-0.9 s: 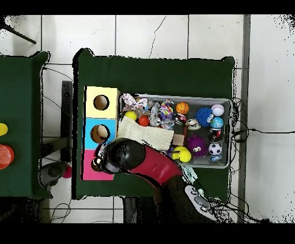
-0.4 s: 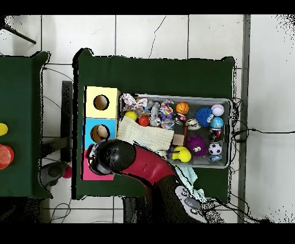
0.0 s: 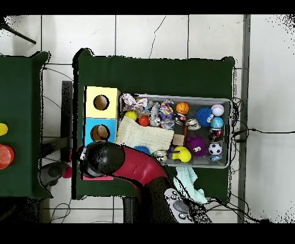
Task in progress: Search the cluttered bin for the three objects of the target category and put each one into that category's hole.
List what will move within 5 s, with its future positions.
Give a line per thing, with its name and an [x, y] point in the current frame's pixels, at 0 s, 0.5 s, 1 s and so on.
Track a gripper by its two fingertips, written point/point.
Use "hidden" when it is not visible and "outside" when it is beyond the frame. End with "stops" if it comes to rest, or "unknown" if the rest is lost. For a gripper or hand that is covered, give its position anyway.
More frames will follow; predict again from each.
gripper: [93, 155]/[93, 155] [85, 159]/[85, 159] [89, 163]/[89, 163] [99, 164]/[99, 164] [100, 163]/[100, 163] [98, 161]/[107, 163] [97, 161]/[107, 163] [98, 158]/[108, 161] [112, 147]/[121, 148] [120, 133]/[130, 134] [123, 127]/[133, 128]

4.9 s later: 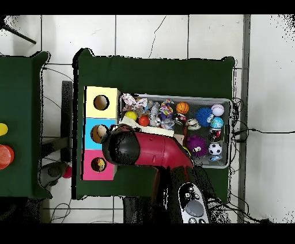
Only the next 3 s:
gripper: [122, 128]/[132, 129] [125, 126]/[135, 128] [129, 126]/[139, 127] [129, 126]/[139, 127] [128, 127]/[139, 129] [134, 122]/[144, 123] [147, 98]/[157, 98]

